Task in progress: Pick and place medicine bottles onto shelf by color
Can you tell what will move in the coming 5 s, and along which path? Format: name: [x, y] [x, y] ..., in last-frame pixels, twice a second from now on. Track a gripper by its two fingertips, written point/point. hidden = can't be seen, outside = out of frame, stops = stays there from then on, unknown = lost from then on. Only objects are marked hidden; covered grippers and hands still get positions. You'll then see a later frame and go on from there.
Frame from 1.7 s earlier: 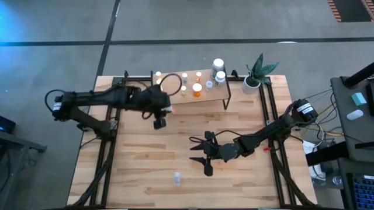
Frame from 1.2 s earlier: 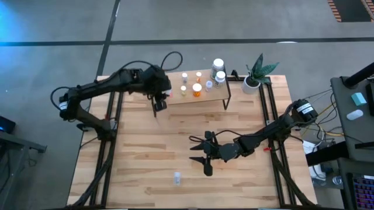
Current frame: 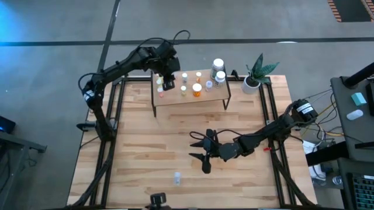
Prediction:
robot's left gripper: [174, 74]/[174, 79] [172, 74]/[173, 78] [173, 76]/[174, 80] [174, 79]/[175, 82] [173, 80]/[174, 84] [173, 78]/[174, 85] [168, 75]/[170, 84] [163, 72]/[166, 81] [157, 71]/[157, 82] [145, 94]/[143, 106] [141, 113]/[137, 125]
robot's right gripper: [189, 153]/[190, 146] [189, 152]/[190, 145] [189, 152]/[190, 145] [189, 152]/[190, 145] [189, 152]/[190, 145] [189, 152]/[190, 146] [189, 152]/[190, 146] [189, 153]/[190, 146] [187, 158]/[188, 151] [185, 162]/[189, 153] [180, 173]/[186, 165]

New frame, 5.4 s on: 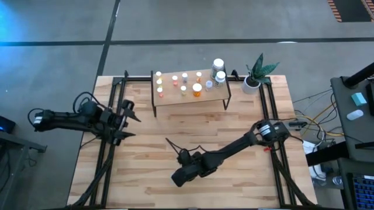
pale blue translucent bottle: hidden hidden [190, 200] hidden hidden hidden hidden hidden [173, 156] [173, 156] hidden
robot's left gripper: [144, 123]/[140, 135] [146, 126]/[141, 138] [147, 127]/[142, 138] [148, 127]/[143, 138] [150, 127]/[145, 139] [151, 128]/[146, 139] [158, 138]/[153, 147] [160, 146]/[156, 155] [165, 153]/[161, 161] [169, 158]/[164, 166] [173, 168]/[167, 176]
robot's right gripper: [176, 173]/[184, 165] [175, 181]/[183, 173] [181, 186]/[185, 177] [191, 194]/[195, 183] [194, 189]/[200, 181] [189, 179]/[196, 171] [183, 200]/[186, 189] [184, 204]/[186, 194] [186, 195]/[188, 186] [193, 162]/[198, 156] [191, 162]/[196, 155]

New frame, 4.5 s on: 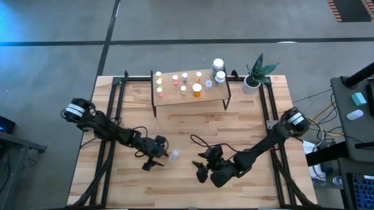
robot's left gripper: [169, 158]/[164, 166] [173, 168]/[167, 176] [159, 156]/[152, 165] [145, 148]/[138, 158] [147, 148]/[141, 157] [148, 147]/[141, 157] [149, 147]/[142, 157] [150, 148]/[144, 158] stops
robot's right gripper: [193, 162]/[198, 156] [191, 162]/[196, 155] [179, 157]/[181, 148] [178, 153]/[180, 145] [181, 158]/[181, 149] [175, 158]/[173, 149] [171, 161]/[170, 152] [172, 159]/[172, 151] [171, 158]/[172, 152] [169, 158]/[170, 152] [168, 155]/[168, 149]

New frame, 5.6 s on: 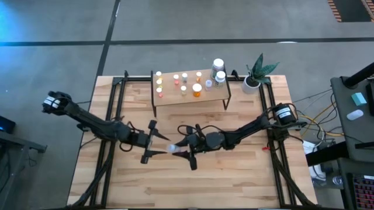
pale blue translucent bottle: [174, 149] [174, 150] [174, 150] [171, 141] [171, 119] [175, 103] [173, 94] stops
robot's left gripper: [169, 141]/[167, 152] [175, 144]/[173, 155] [174, 148]/[173, 153] [171, 139]/[170, 145] [170, 114]/[171, 120] [177, 101]/[179, 106] [173, 89]/[176, 94] [173, 88]/[177, 91] [174, 87]/[178, 91] [174, 86]/[178, 91] [173, 84]/[178, 91]
robot's right gripper: [172, 152]/[172, 146] [172, 154]/[171, 148] [172, 154]/[171, 148] [178, 152]/[179, 141] [186, 150]/[189, 139] [188, 151]/[190, 140] stops

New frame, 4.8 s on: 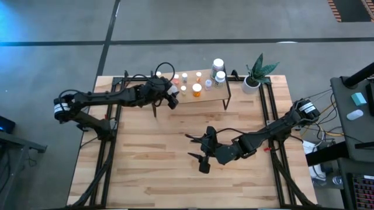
robot's left gripper: [173, 85]/[179, 91] [173, 88]/[177, 97] [163, 107]/[162, 119] [144, 111]/[142, 123] [140, 113]/[139, 124] [130, 110]/[128, 121] [144, 122]/[142, 132] [146, 131]/[145, 133] stops
robot's right gripper: [188, 153]/[191, 142] [186, 153]/[188, 142] [202, 150]/[203, 137] [229, 140]/[229, 128] [243, 131]/[243, 119] [249, 126]/[249, 115] [239, 135]/[239, 127] [238, 133]/[238, 132] [240, 118]/[241, 118] stops

